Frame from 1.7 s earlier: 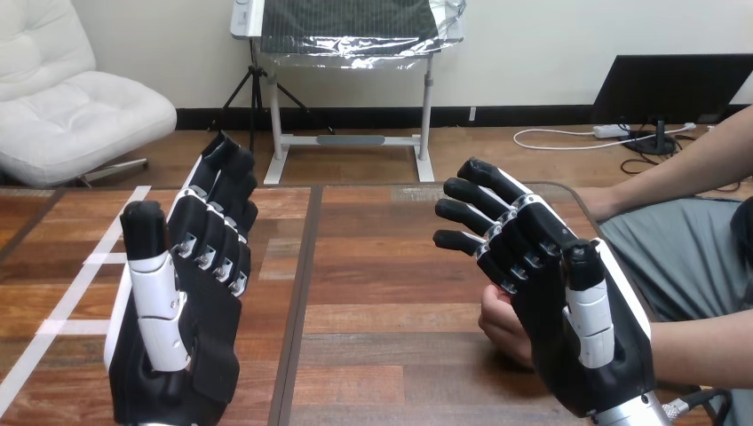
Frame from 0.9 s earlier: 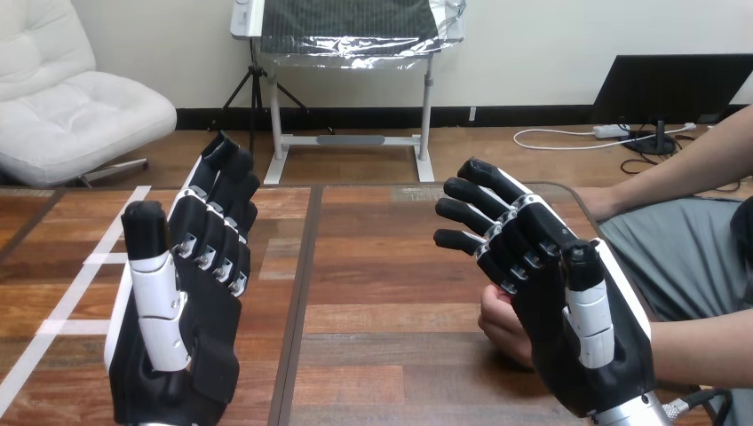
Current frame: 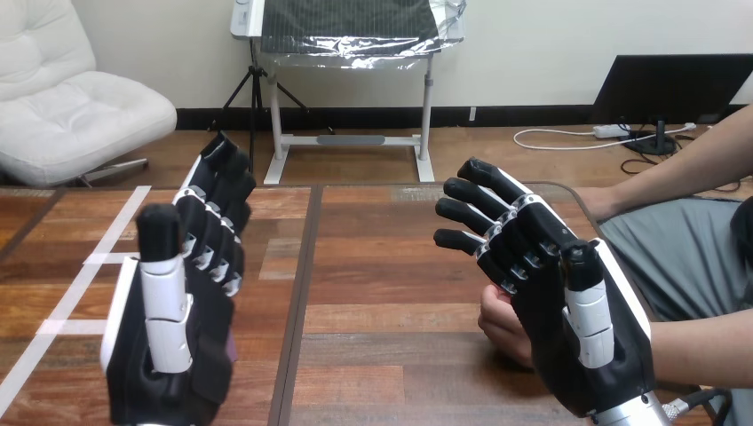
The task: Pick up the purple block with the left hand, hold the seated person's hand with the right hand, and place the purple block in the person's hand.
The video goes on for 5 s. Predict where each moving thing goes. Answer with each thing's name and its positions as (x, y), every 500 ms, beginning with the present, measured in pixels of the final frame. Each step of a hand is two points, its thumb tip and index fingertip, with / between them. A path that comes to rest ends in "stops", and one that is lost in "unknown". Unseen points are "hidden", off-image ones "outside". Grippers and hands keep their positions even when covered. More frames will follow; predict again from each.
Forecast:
left robot hand: (158, 212)/(220, 135) (163, 205)/(201, 132) (168, 199)/(182, 129) (174, 194)/(170, 126) (182, 195)/(162, 129) (196, 215)/(174, 157) (210, 235)/(185, 184) (222, 254)/(194, 210) (228, 271)/(196, 229) (234, 291)/(196, 249) (238, 312)/(195, 265)

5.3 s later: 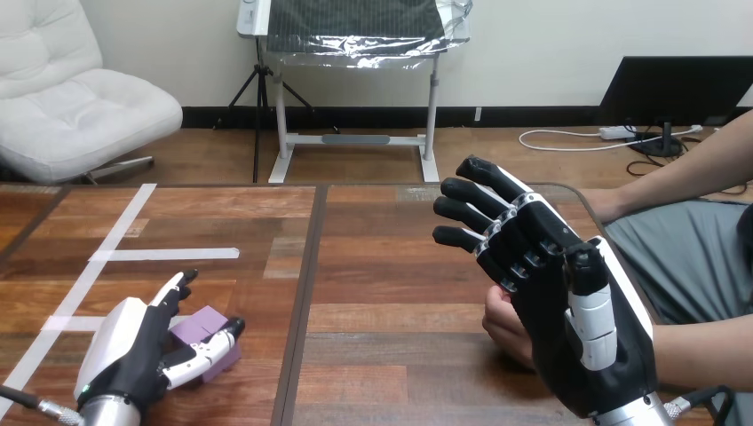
purple block: (205, 344) (205, 344) (205, 344) (205, 344) (202, 340) (201, 339) (200, 337) (199, 335) (199, 334) (202, 331) (208, 323)
left robot hand: (240, 322)/(195, 273) (247, 341)/(198, 280) (248, 354)/(199, 290) (240, 362)/(197, 294) (233, 366)/(193, 295) (229, 362)/(201, 304) (228, 361)/(198, 309) (227, 360)/(197, 308) (228, 359)/(196, 307) (231, 356)/(199, 304) (238, 349)/(205, 297)
right robot hand: (584, 251)/(460, 164) (584, 251)/(460, 164) (586, 251)/(462, 162) (586, 251)/(462, 162) (586, 251)/(462, 162) (587, 251)/(464, 162) (589, 249)/(465, 161) (594, 248)/(471, 160) (598, 246)/(475, 159) (594, 249)/(476, 160) (578, 257)/(473, 164)

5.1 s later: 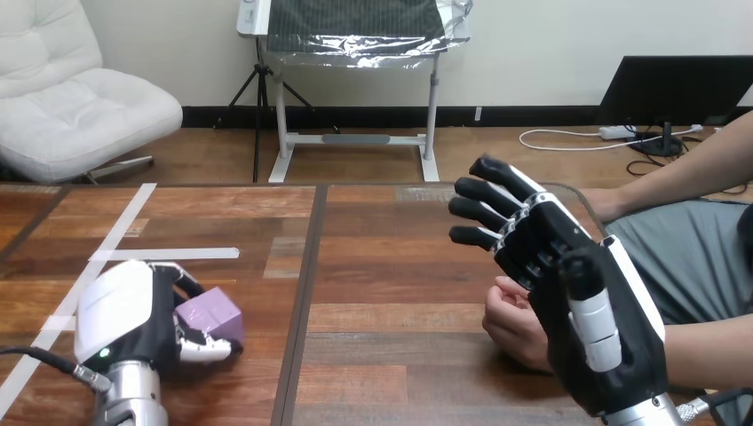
purple block: (209, 321) (225, 301) (242, 280) (255, 258) (267, 235) (272, 226) stops
left robot hand: (239, 347)/(206, 295) (255, 328)/(220, 274) (274, 308)/(238, 252) (288, 287)/(249, 226) (303, 266)/(261, 201) (308, 259)/(266, 192) (306, 260)/(263, 192) stops
right robot hand: (575, 259)/(473, 165) (533, 272)/(464, 192) (524, 273)/(474, 195) (532, 271)/(500, 182) (541, 269)/(526, 169) (557, 279)/(551, 175) (569, 306)/(565, 207) (575, 330)/(570, 231) (579, 353)/(572, 251) (582, 379)/(568, 276) (583, 392)/(565, 286)

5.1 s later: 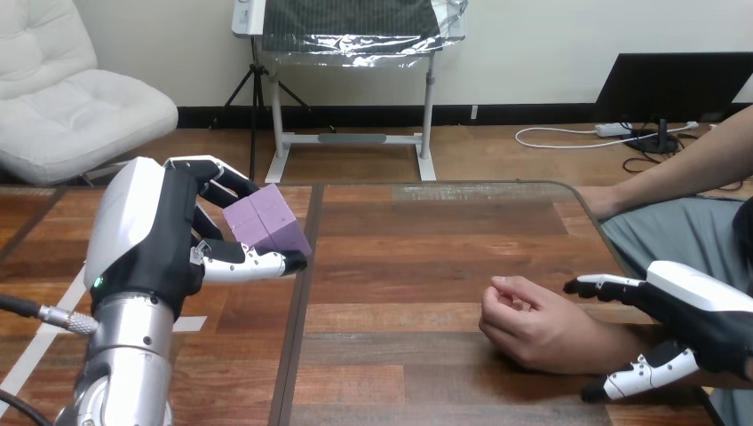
purple block: (267, 226) (268, 226) (269, 226) (270, 225) (270, 225) (266, 225) (267, 225) (268, 225) (266, 224) (273, 228) (285, 234)
left robot hand: (304, 260)/(259, 192) (305, 260)/(260, 192) (305, 260)/(261, 192) (306, 260)/(262, 191) (306, 259)/(261, 191) (303, 258)/(258, 191) (304, 259)/(259, 192) (304, 258)/(260, 191) (303, 257)/(258, 190) (309, 261)/(265, 195) (319, 267)/(278, 204)
right robot hand: (584, 394)/(565, 287) (598, 408)/(569, 296) (615, 410)/(579, 298) (624, 405)/(588, 295) (627, 399)/(594, 292) (628, 400)/(597, 299) (627, 404)/(599, 314) (628, 405)/(607, 321) (624, 403)/(609, 324) (619, 399)/(608, 322) (616, 392)/(607, 318)

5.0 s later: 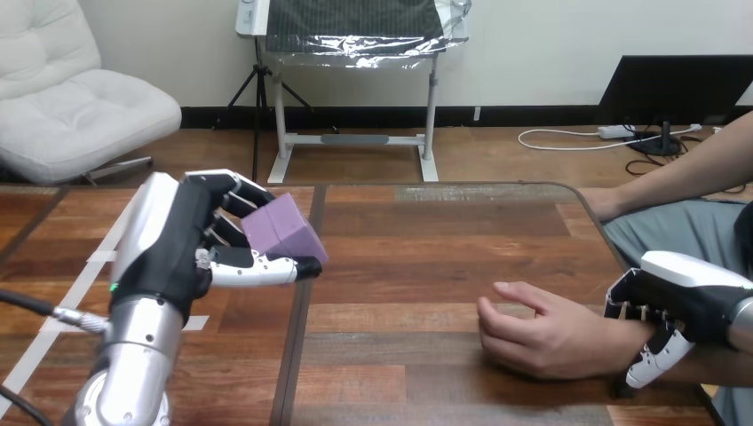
purple block: (285, 234) (291, 235) (298, 237) (312, 236) (327, 236) (349, 237) (377, 239) (400, 240) (404, 237) (409, 238) (415, 240)
left robot hand: (319, 267)/(278, 204) (323, 266)/(285, 207) (327, 265)/(292, 209) (341, 262)/(307, 209) (355, 260)/(322, 209) (376, 261)/(345, 210) (402, 264)/(372, 214) (424, 264)/(395, 215) (429, 261)/(401, 211) (434, 261)/(406, 212) (439, 263)/(412, 213)
right robot hand: (616, 392)/(607, 318) (605, 377)/(597, 307) (594, 362)/(587, 297) (575, 351)/(569, 286) (555, 340)/(552, 275) (536, 331)/(534, 268) (518, 324)/(516, 264) (502, 317)/(500, 261) (498, 317)/(499, 261) (499, 318)/(501, 262) (501, 322)/(504, 265)
person's left hand: (495, 286)/(480, 301) (487, 272)/(457, 311) (479, 258)/(433, 320) (464, 248)/(416, 315) (448, 238)/(399, 310) (435, 228)/(388, 301) (424, 217)/(382, 288) (415, 207)/(377, 276) (420, 203)/(381, 272) (425, 204)/(385, 273) (431, 207)/(389, 275)

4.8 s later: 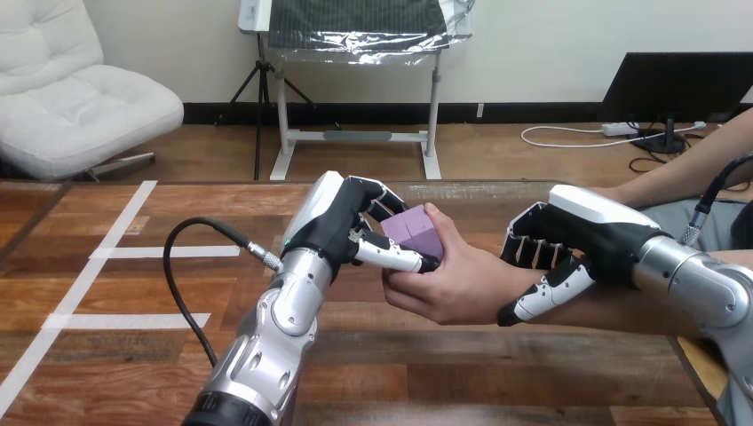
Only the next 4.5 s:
purple block: (412, 239) (419, 241) (433, 219) (437, 214) (435, 217) (434, 229) (431, 238) (427, 243) (430, 248) (432, 249)
left robot hand: (437, 262)/(409, 213) (442, 265)/(416, 214) (464, 234)/(441, 192) (467, 208)/(443, 180) (451, 191)/(432, 175) (426, 193)/(415, 177) (397, 196)/(396, 178) (346, 189)/(361, 164) (272, 177)/(315, 143) (218, 179)/(278, 133)
right robot hand: (500, 319)/(502, 264) (504, 326)/(506, 268) (484, 314)/(495, 238) (475, 293)/(486, 221) (477, 273)/(479, 206) (487, 253)/(487, 183) (506, 230)/(496, 167) (552, 208)/(512, 137) (608, 208)/(524, 117) (658, 209)/(543, 92)
person's left hand: (428, 206)/(387, 274) (435, 208)/(393, 275) (453, 189)/(402, 249) (459, 181)/(405, 240) (456, 181)/(403, 237) (451, 193)/(401, 242) (449, 202)/(399, 248) (445, 207)/(396, 252) (447, 213)/(399, 259) (449, 214)/(401, 260)

